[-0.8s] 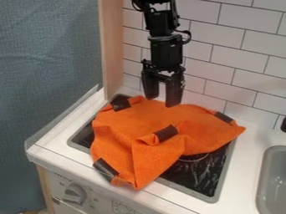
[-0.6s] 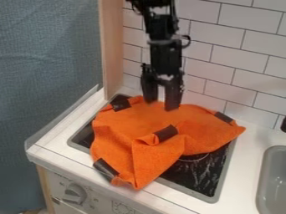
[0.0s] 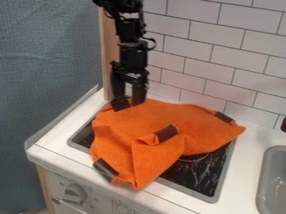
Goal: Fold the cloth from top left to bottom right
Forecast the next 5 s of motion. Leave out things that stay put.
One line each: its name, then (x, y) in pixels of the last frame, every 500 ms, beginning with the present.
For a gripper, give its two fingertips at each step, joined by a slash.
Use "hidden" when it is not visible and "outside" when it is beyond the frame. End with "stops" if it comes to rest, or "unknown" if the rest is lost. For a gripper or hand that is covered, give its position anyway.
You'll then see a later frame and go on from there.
orange cloth with black tape: (155, 134) (155, 134) (155, 134) (155, 134) (153, 133) (152, 133) (151, 133) (154, 133) (158, 140) (160, 144) (160, 144)
black robot gripper: (118, 98)/(138, 105) (111, 94)/(129, 101) (112, 100)/(128, 107) (114, 106)/(127, 114) (117, 109)/(125, 114) (120, 110)/(123, 113) (121, 112)/(124, 115) (143, 107)/(146, 110) (163, 124)/(166, 127) (171, 136)/(174, 139) (169, 136)/(178, 144)

